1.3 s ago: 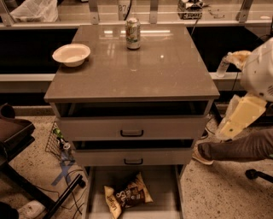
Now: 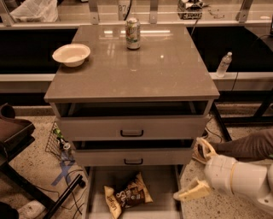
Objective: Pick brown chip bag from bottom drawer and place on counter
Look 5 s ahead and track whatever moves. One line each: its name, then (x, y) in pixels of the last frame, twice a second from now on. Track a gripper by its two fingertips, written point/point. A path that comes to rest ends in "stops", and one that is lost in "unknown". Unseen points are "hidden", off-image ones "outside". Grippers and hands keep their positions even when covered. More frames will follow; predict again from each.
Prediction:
robot gripper with yellow fingers: (198, 139)/(175, 197) (194, 143)/(173, 200) (183, 148)/(164, 204) (169, 157)/(150, 208) (157, 169)/(139, 216) (149, 177)/(131, 217) (146, 177)/(128, 217) (136, 175)/(125, 213) (131, 171)/(121, 207) (130, 171)/(122, 208) (128, 172)/(122, 210)

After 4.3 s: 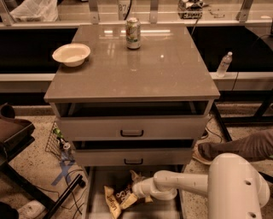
brown chip bag: (128, 196) (128, 196) (128, 196) (126, 196) (125, 196) (125, 196) (124, 196) (129, 197) (134, 197) (138, 194) (140, 185)
robot gripper with yellow fingers: (131, 171)/(122, 207) (128, 172)/(122, 209) (126, 174)/(123, 212) (123, 182)/(122, 206) (122, 185)/(121, 202) (123, 186)/(121, 200) (124, 187)/(121, 197) (130, 187)/(127, 198) (136, 186)/(133, 199) (141, 183)/(137, 197) (143, 173)/(139, 187)

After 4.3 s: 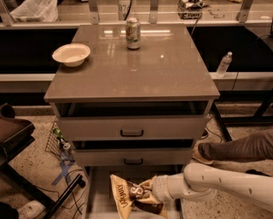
brown chip bag: (137, 198) (139, 188) (141, 178) (144, 161) (148, 127) (156, 103) (164, 80) (172, 56) (168, 41) (164, 33) (161, 32)
robot gripper with yellow fingers: (140, 186)/(137, 200) (142, 176)/(138, 190) (145, 166)/(140, 181) (149, 147)/(142, 163) (154, 111)/(145, 127) (161, 87)/(151, 103) (168, 62)/(158, 79) (174, 37)/(165, 54) (170, 24)/(161, 40) (167, 18)/(158, 32) (164, 17)/(155, 31)

